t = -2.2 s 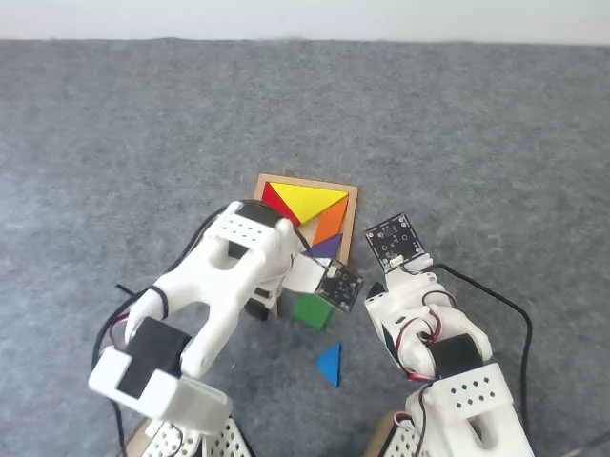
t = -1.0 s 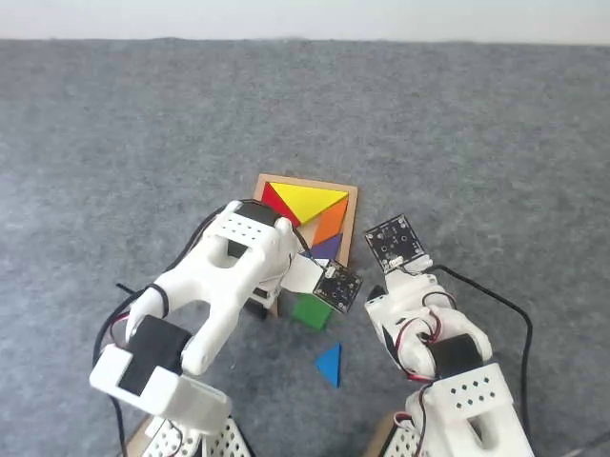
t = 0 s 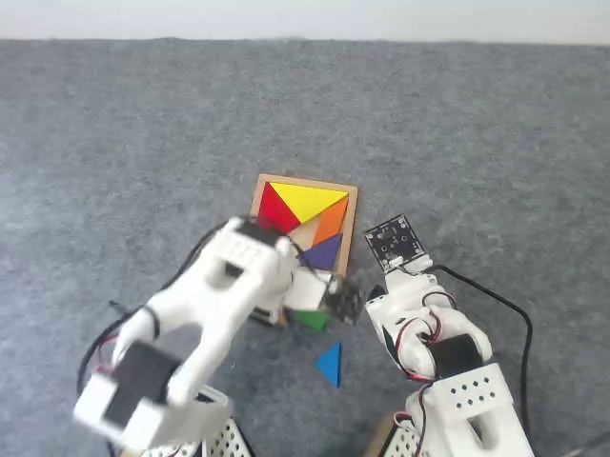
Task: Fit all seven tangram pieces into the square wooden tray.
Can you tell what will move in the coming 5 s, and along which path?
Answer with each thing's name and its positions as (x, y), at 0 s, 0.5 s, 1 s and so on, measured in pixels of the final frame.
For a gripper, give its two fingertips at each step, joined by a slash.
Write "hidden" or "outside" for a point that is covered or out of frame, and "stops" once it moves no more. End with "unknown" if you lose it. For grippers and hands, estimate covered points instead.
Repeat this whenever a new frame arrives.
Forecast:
small tan triangle: (274, 305) hidden hidden hidden hidden (280, 249) (280, 251) stops
left gripper: (268, 310)/(274, 296) (260, 284)/(265, 269) (273, 247)/(276, 233) (276, 242)/(277, 227) (277, 251)/(278, 236) (278, 257)/(279, 241) (276, 261)/(277, 242) (275, 262)/(271, 243) (189, 250)/(172, 246) (169, 313)/(153, 310) (168, 323)/(153, 321)
right gripper: (376, 295)/(387, 289) (376, 295)/(387, 289) (376, 295)/(387, 289) (376, 295)/(387, 289) (376, 295)/(387, 289) (376, 295)/(387, 289) (376, 295)/(387, 289) (376, 295)/(387, 289) (376, 272)/(388, 267) (319, 256)/(329, 247) (302, 251)/(313, 242)

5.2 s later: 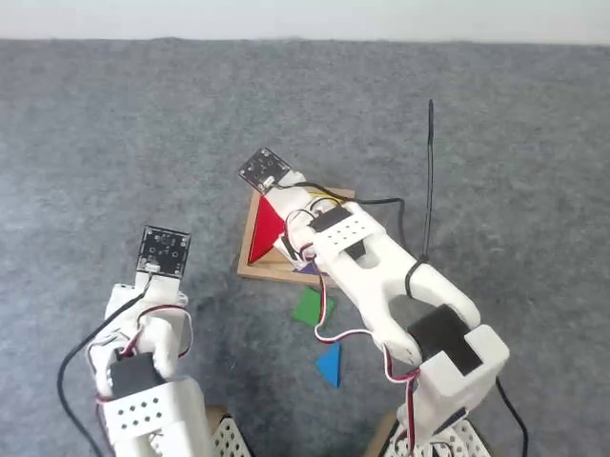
purple triangle: (324, 262) hidden hidden (326, 264) (339, 264) hidden (339, 264) stops
small tan triangle: (279, 254) (276, 260) (273, 262) (274, 264) (284, 267) stops
right gripper: (295, 249)/(306, 240) (282, 264)/(291, 254) (285, 268)/(295, 258) (305, 249)/(315, 240) (323, 259)/(333, 249) (321, 299)/(330, 285) (307, 323)/(318, 300) (304, 326)/(316, 298) (298, 323)/(311, 294) (295, 329)/(305, 300) (294, 327)/(304, 299)

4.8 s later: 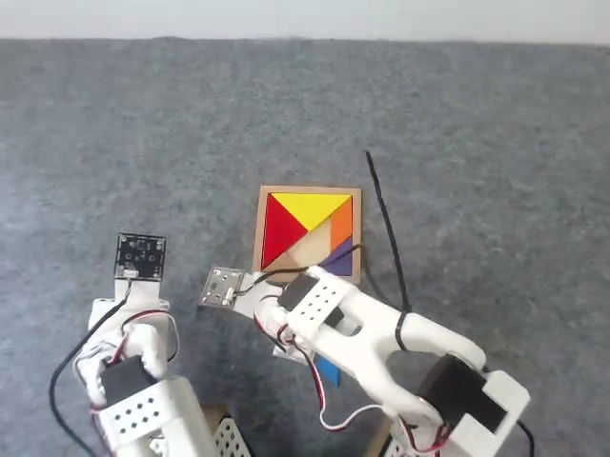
large red triangle: (279, 231) (279, 231) (279, 231) (279, 231) (279, 231) (279, 231) (279, 231) (280, 231) (283, 230) (286, 229) (292, 228)
right gripper: (294, 337)/(302, 308) (294, 311)/(306, 285) (294, 286)/(310, 261) (294, 260)/(315, 238) (299, 257)/(319, 237) (305, 254)/(323, 235) (309, 245)/(322, 232) (321, 239)/(334, 228) (315, 240)/(326, 229) (308, 242)/(319, 230) (336, 270)/(347, 258)

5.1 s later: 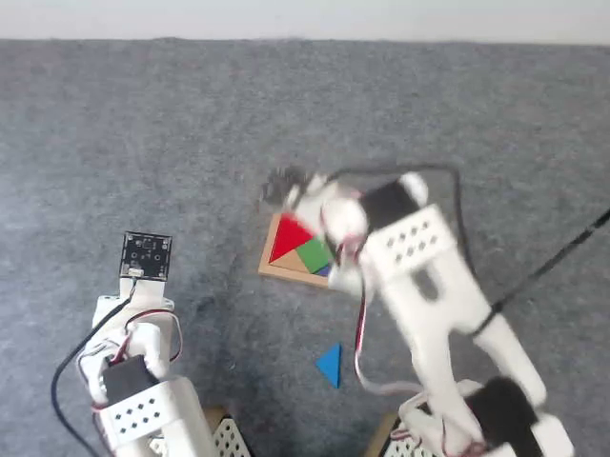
small blue triangle: (331, 365) hidden hidden hidden hidden hidden hidden hidden (343, 320) hidden hidden
right gripper: (341, 276)/(353, 264) (320, 362)/(343, 348) (317, 362)/(346, 351) (313, 363)/(342, 355) (317, 363)/(338, 356) (318, 363)/(334, 355) (311, 364)/(326, 353) (301, 388)/(316, 376) (307, 378)/(323, 368) (321, 360)/(332, 344) (336, 341)/(340, 321)

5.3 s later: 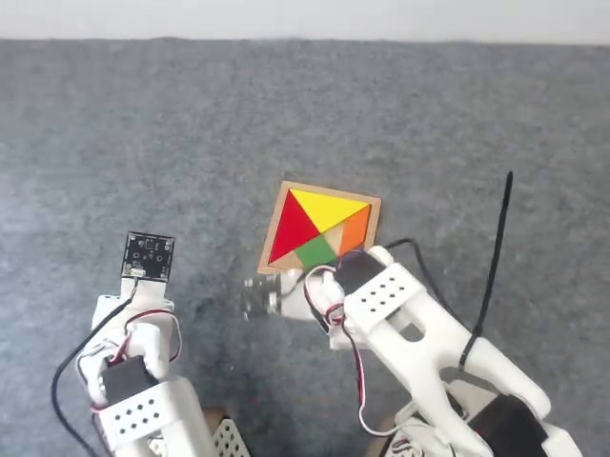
small blue triangle: hidden hidden hidden hidden hidden hidden (337, 251) hidden hidden (349, 240) (349, 240)
left gripper: (163, 330)/(148, 328) (163, 330)/(148, 328) (163, 330)/(148, 328) (163, 330)/(148, 328) (163, 330)/(148, 328) (163, 330)/(148, 328) (163, 330)/(148, 328) (163, 330)/(148, 328) (163, 330)/(148, 328) (166, 330)/(150, 328) (237, 285)/(222, 278)
right gripper: (344, 330)/(345, 308) (346, 331)/(344, 309) (348, 332)/(344, 311) (349, 332)/(344, 313) (331, 309)/(336, 294) (326, 271)/(341, 262) (324, 247)/(343, 243) (322, 248)/(341, 242) (321, 250)/(340, 242) (336, 235)/(358, 225) (430, 244)/(456, 247)

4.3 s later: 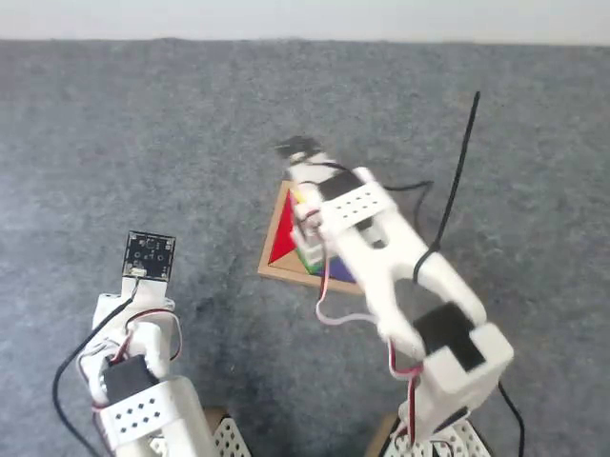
left gripper: (163, 330)/(148, 328) (202, 308)/(187, 303) (290, 263)/(275, 255) (350, 249)/(336, 239) (346, 248)/(332, 238) (353, 248)/(339, 239) (370, 248)/(356, 239) (350, 250)/(336, 241) (337, 252)/(323, 245) (340, 254)/(325, 246) (334, 251)/(319, 244)
right gripper: (317, 248)/(337, 239) (388, 236)/(412, 233) (453, 249)/(478, 255) (450, 250)/(476, 255) (447, 250)/(473, 254) (447, 254)/(473, 258) (448, 259)/(474, 262) (449, 259)/(475, 263) (448, 260)/(474, 263) (447, 261)/(473, 264) (441, 261)/(467, 264)

